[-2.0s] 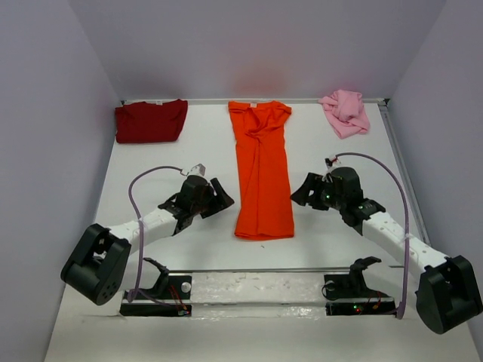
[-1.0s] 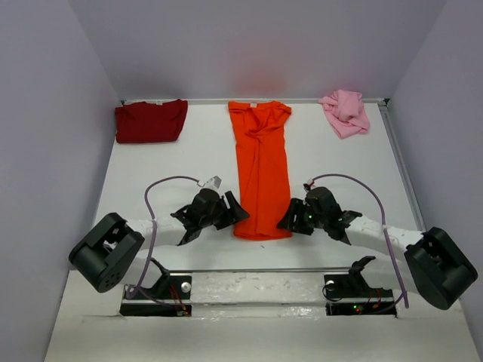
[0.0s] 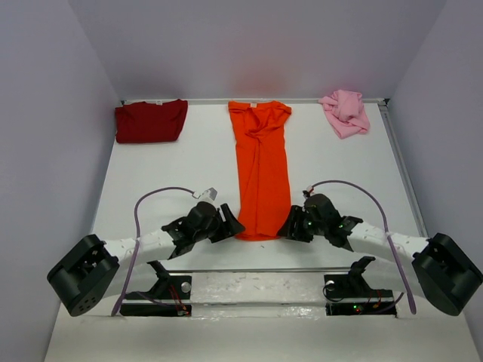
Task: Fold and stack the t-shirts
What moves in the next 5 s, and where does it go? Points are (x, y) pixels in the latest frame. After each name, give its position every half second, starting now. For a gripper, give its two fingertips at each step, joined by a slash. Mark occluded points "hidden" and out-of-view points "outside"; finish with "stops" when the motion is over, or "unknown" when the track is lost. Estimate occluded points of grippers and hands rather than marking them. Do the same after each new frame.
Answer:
orange t-shirt: (263, 170) (263, 170) (263, 173) (265, 175) (264, 166) (263, 157) (263, 152) stops
left gripper: (244, 229)/(231, 237) (237, 231)/(234, 233) (235, 232)/(233, 234) (237, 234)/(235, 237) (238, 211)/(236, 213) (240, 185)/(237, 187) (245, 170)/(243, 173) (246, 164)/(244, 167) (244, 150)/(227, 156) (228, 125)/(208, 131) (227, 132)/(207, 138)
right gripper: (277, 234)/(291, 239) (280, 231)/(290, 234) (286, 234)/(290, 236) (292, 234)/(294, 237) (286, 212)/(289, 214) (280, 188)/(283, 190) (279, 173)/(282, 175) (275, 167)/(279, 170) (274, 161)/(290, 163) (254, 170)/(269, 170) (253, 167)/(268, 166)

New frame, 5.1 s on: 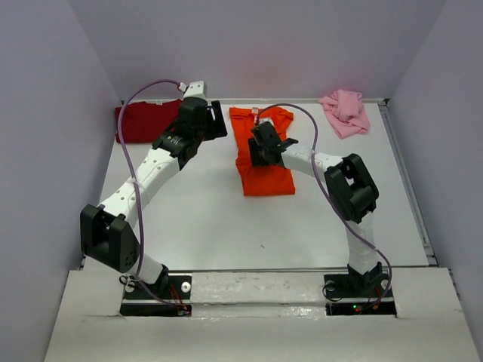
orange t-shirt: (263, 150) (266, 148) (267, 146) (267, 146) (267, 146) (267, 146) (267, 146) (267, 149) (270, 163) (269, 170) (267, 164)
left gripper: (227, 134)/(207, 140) (227, 134)/(206, 140) (231, 144)/(213, 151) (243, 166)/(229, 175) (255, 180)/(241, 188) (261, 184)/(246, 191) (257, 183)/(245, 190) (249, 189)/(247, 192) (247, 202)/(244, 204) (245, 193)/(242, 196) (246, 166)/(243, 169)
right gripper: (253, 166)/(268, 165) (262, 156)/(278, 156) (271, 156)/(287, 157) (287, 166)/(301, 169) (292, 183)/(305, 186) (290, 183)/(303, 187) (289, 184)/(300, 188) (290, 189)/(294, 191) (292, 201)/(295, 203) (293, 193)/(296, 196) (288, 170)/(291, 173)

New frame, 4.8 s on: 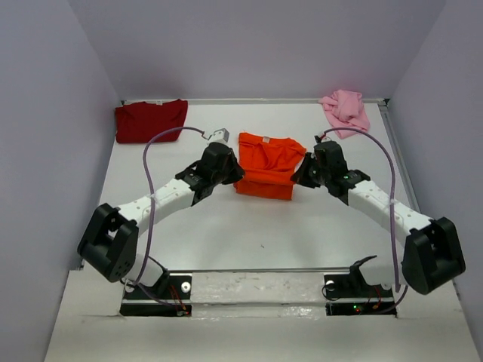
orange t-shirt: (267, 166) (266, 162) (271, 146) (274, 141) (278, 139) (278, 139) stops
left gripper: (245, 173)/(242, 176) (246, 155)/(244, 157) (254, 128)/(251, 131) (256, 118)/(252, 121) (258, 121)/(245, 128) (252, 109)/(232, 118) (228, 124)/(207, 133) stops
right gripper: (291, 178)/(294, 181) (285, 158)/(288, 161) (287, 143)/(290, 146) (293, 139)/(297, 142) (296, 138)/(308, 143) (288, 126)/(303, 130) (279, 138)/(295, 141) (275, 130)/(291, 133) (277, 127)/(293, 130) (284, 124)/(300, 127) (286, 127)/(302, 130)

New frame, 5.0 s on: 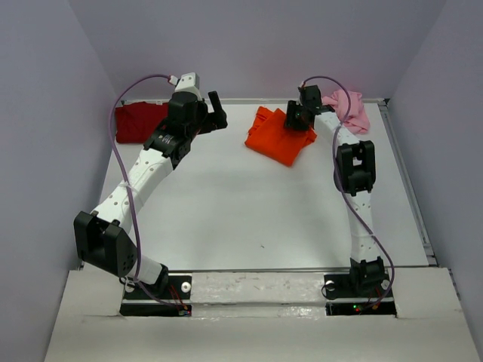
orange t-shirt: (280, 136) (280, 136) (280, 136) (280, 136) (279, 134) (285, 156) (290, 168) (292, 168) stops
left gripper: (227, 124)/(206, 133) (225, 122)/(205, 131) (227, 122)/(206, 131) (227, 122)/(206, 131) (223, 121)/(203, 131) (236, 144)/(216, 154) (249, 153)/(234, 164) (268, 153)/(254, 165) (277, 155)/(263, 166) (272, 164)/(260, 175) (280, 164)/(261, 176)
right gripper: (286, 127)/(302, 130) (250, 133)/(262, 144) (249, 143)/(263, 156) (246, 145)/(262, 162) (254, 148)/(263, 158) (272, 168)/(278, 177) (281, 176)/(286, 185) (284, 175)/(288, 184) stops

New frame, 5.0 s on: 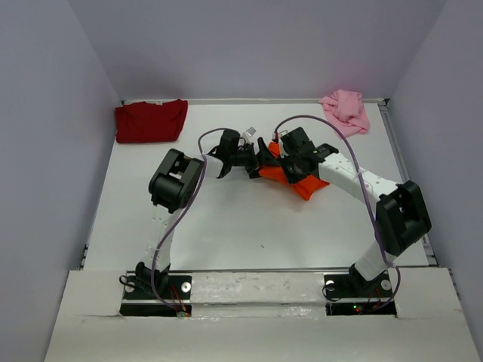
orange t-shirt: (294, 168) (294, 170) (284, 167) (246, 146) (219, 136) (203, 128) (187, 119) (176, 112) (168, 106) (165, 106) (162, 112)
left gripper: (280, 164)/(261, 176) (279, 164)/(260, 175) (270, 166)/(263, 167) (234, 140)/(229, 142) (208, 131)/(205, 133) (195, 119)/(192, 121) (182, 107)/(179, 109) (172, 98)/(169, 101) (165, 92)/(162, 95) (160, 93)/(157, 96) (156, 98)/(153, 101)
right gripper: (286, 174)/(291, 183) (285, 175)/(289, 184) (278, 181)/(288, 194) (277, 206)/(287, 211) (271, 215)/(282, 220) (265, 220)/(276, 225) (260, 225)/(271, 229) (258, 225)/(269, 230) (258, 225)/(269, 230) (259, 221)/(269, 227) (258, 210)/(269, 218)

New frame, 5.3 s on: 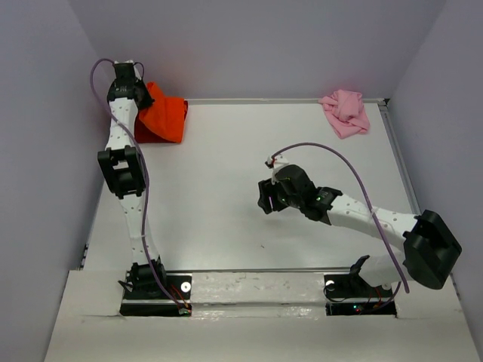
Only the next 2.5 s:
orange t-shirt: (161, 115) (152, 120) stops
left gripper: (154, 101)/(151, 104) (144, 112)/(133, 118) (138, 98)/(120, 108) (178, 69)/(156, 81) (250, 143)/(230, 141) (248, 159)/(210, 151)
right gripper: (258, 204)/(269, 213) (258, 206)/(268, 216) (257, 207)/(268, 216) (258, 205)/(269, 214) (260, 194)/(270, 204) (278, 181)/(292, 185)

